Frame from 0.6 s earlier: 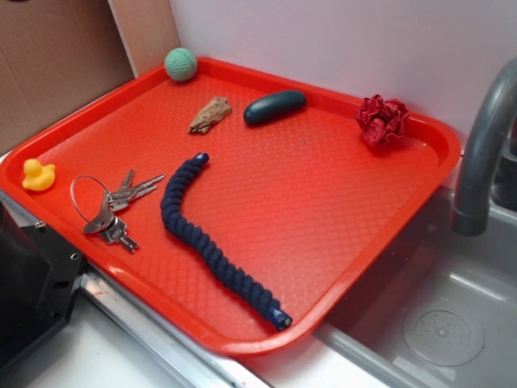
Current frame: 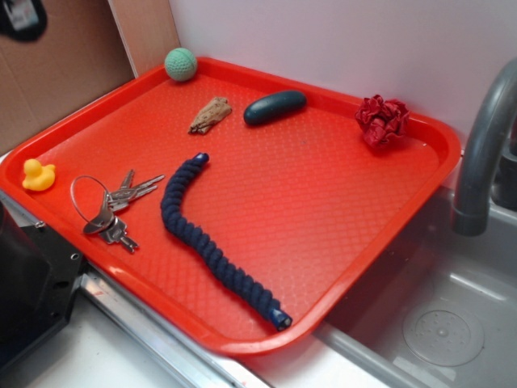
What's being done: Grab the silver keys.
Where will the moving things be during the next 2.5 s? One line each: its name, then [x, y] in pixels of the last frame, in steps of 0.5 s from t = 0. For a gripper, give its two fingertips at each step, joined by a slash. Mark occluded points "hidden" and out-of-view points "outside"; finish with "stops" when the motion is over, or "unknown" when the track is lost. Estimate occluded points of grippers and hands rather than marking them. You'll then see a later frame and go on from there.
silver keys on a wire ring: [113, 209] [113, 209] [113, 209] [113, 209] [114, 203] [115, 197]
robot's right gripper: outside/[36, 34] [36, 123]/[92, 124] [65, 167]/[117, 170] [60, 198]/[111, 203] [96, 213]/[127, 217] [103, 210]/[116, 213]

